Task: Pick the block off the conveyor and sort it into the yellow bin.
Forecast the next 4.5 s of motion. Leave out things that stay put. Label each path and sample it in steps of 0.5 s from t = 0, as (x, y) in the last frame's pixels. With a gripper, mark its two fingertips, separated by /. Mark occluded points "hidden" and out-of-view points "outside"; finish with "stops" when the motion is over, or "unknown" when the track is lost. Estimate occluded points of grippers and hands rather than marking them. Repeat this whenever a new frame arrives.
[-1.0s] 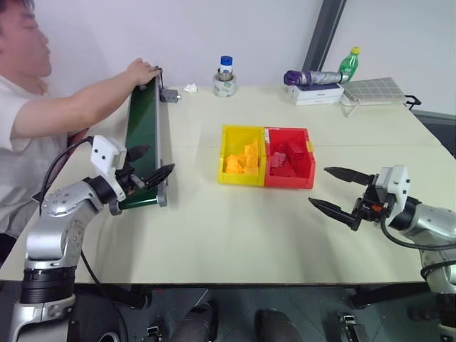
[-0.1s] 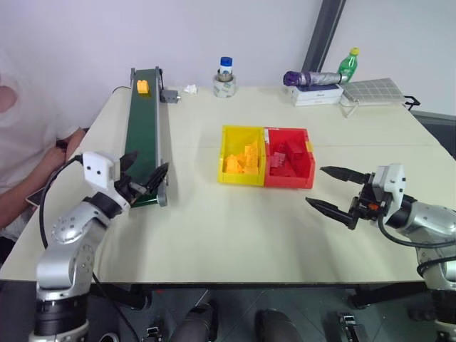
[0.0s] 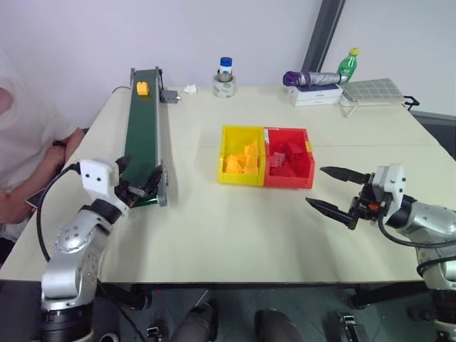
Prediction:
yellow toy block: (142, 88) (144, 97) (143, 105) (142, 115) (141, 126) (140, 138) (139, 150) (177, 131) (228, 149) (236, 157)
left gripper: (130, 155)/(162, 165) (96, 170)/(133, 171) (103, 170)/(138, 168) (104, 164)/(139, 162) (106, 154)/(140, 154) (117, 143)/(148, 146) (128, 148)/(146, 148) (169, 126)/(187, 125) (217, 117)/(246, 118) (192, 128)/(217, 140)

